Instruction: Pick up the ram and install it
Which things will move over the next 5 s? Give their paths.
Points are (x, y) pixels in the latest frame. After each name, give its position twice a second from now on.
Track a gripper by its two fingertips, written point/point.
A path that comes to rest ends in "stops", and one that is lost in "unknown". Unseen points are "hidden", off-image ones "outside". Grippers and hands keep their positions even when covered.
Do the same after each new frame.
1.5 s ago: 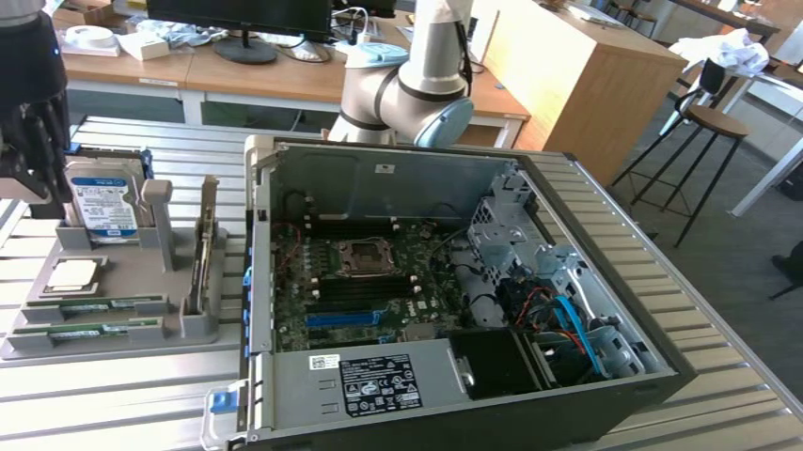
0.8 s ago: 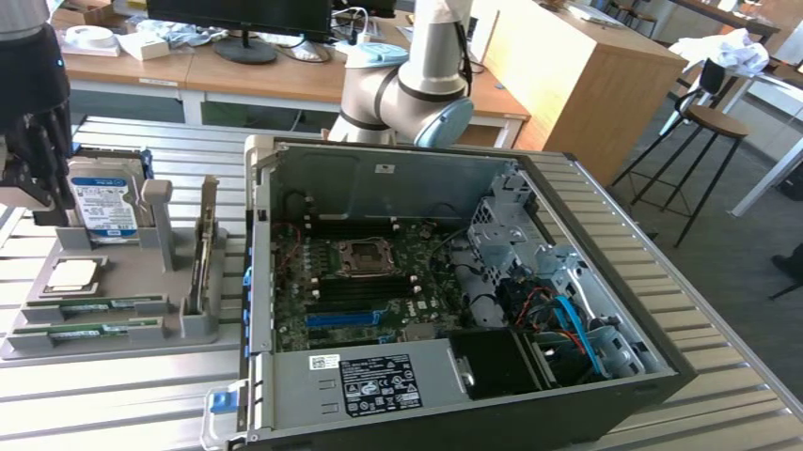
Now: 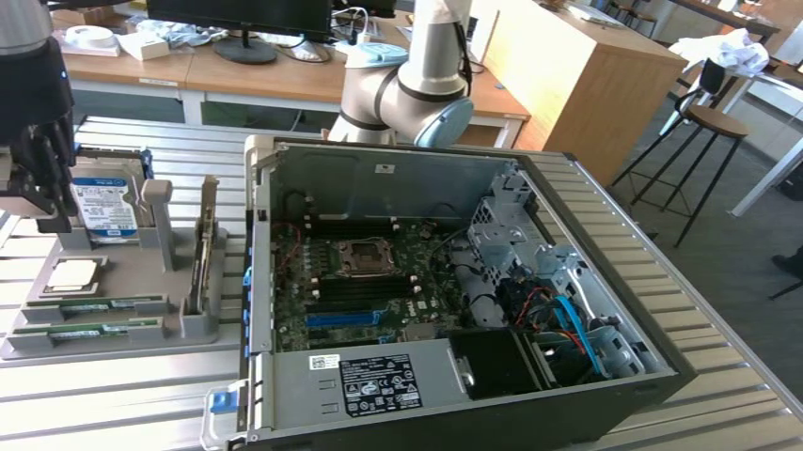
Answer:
gripper: (65, 217)/(60, 232) (67, 222)/(61, 236) (69, 226)/(63, 240) (70, 230)/(65, 245) (72, 235)/(66, 249) (73, 239)/(68, 253) (75, 243)/(70, 258) (77, 247)/(71, 262) (78, 251)/(73, 265) (79, 255)/(74, 269) (81, 258)/(76, 272)

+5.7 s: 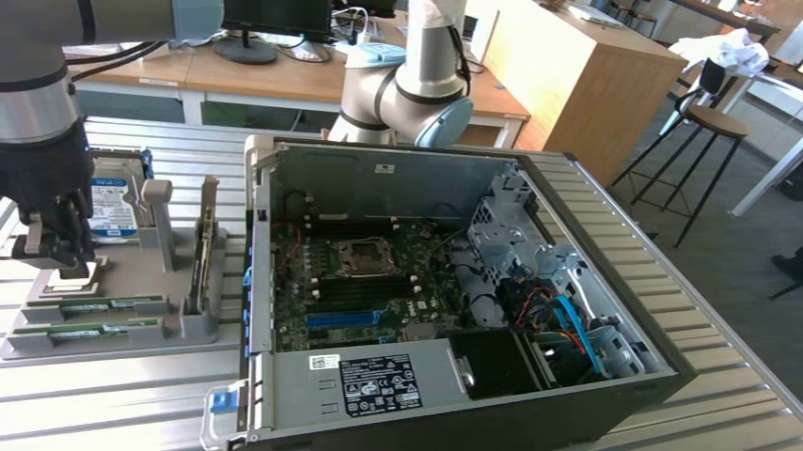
gripper: (82, 263)/(78, 277) (83, 266)/(79, 280) (85, 268)/(80, 283) (85, 271)/(81, 285) (86, 273)/(82, 287) (86, 273)/(82, 288) (81, 287)/(76, 302) (79, 291)/(74, 307) stops

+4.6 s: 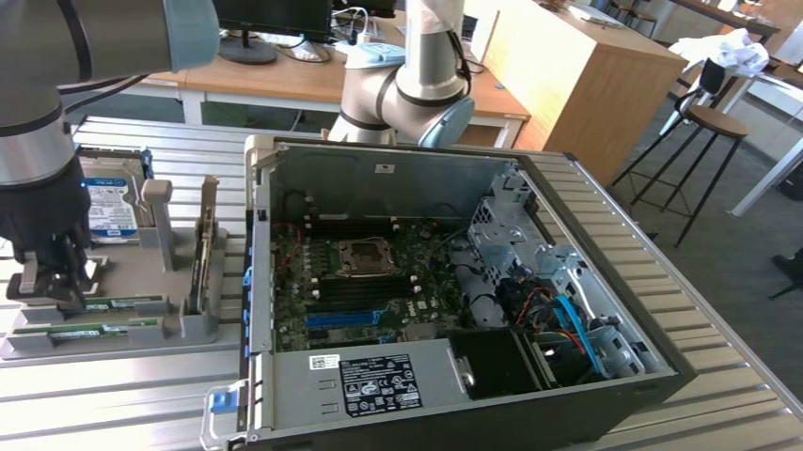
gripper: (80, 293)/(75, 308) (81, 296)/(76, 311) (82, 299)/(77, 315) (83, 302)/(78, 317) (84, 304)/(80, 320) (84, 305)/(80, 321) (84, 306)/(80, 321) (84, 306)/(80, 322) (85, 309)/(81, 324) (87, 312)/(82, 327) (88, 315)/(83, 330)

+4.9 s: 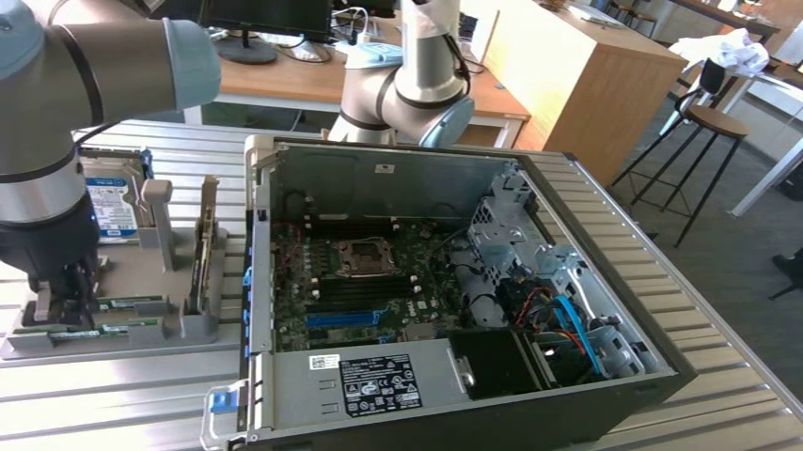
gripper: (88, 315)/(83, 330) (88, 316)/(84, 331) (90, 316)/(86, 331) (94, 315)/(90, 331) (100, 315)/(96, 330) (106, 315)/(102, 330) (112, 315)/(108, 330) stops

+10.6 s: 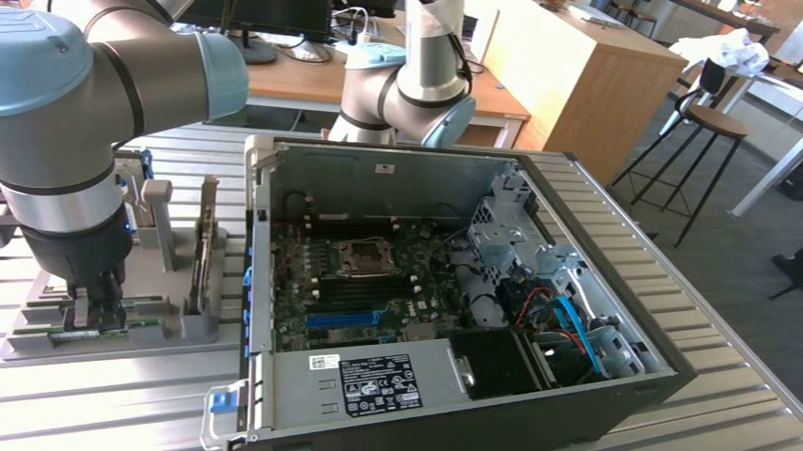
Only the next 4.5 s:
green RAM stick: (88, 331) (88, 331) (88, 331) (88, 331) (88, 331) (86, 327) (84, 324) (82, 320) (79, 316) (76, 311)
gripper: (113, 326)/(113, 327) (113, 326)/(113, 327) (113, 326)/(113, 327) (113, 326)/(113, 327) (113, 326)/(113, 327) (112, 323)/(112, 324) (111, 319)/(110, 320) (109, 315)/(109, 316) (108, 310)/(107, 311) (106, 305)/(106, 307)

